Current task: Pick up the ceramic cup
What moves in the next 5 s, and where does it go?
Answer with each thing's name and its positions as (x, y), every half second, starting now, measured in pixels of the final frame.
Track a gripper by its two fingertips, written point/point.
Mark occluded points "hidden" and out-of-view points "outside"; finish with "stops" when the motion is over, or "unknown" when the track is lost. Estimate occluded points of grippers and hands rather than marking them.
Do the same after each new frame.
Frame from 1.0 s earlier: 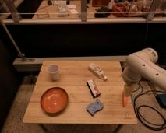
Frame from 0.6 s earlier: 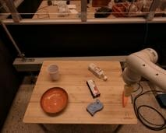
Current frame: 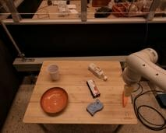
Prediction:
robot's right gripper: (128, 97)/(123, 78) (128, 97)/(123, 78) (120, 94)/(113, 76) (112, 91)/(105, 74) (104, 88)/(96, 72) (97, 86)/(88, 70) (91, 84)/(81, 69) (84, 82)/(74, 69) (80, 82)/(69, 69) (77, 81)/(65, 69) (74, 79)/(62, 68)

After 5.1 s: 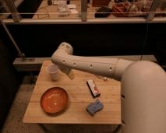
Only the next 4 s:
robot's right gripper: (73, 79)/(61, 68) (71, 78)/(58, 67) (69, 77)/(56, 67) (67, 76)/(54, 66) (65, 75)/(53, 66) (64, 76)/(52, 66) (63, 77)/(51, 67) (62, 77)/(51, 69) (58, 75)/(53, 72)

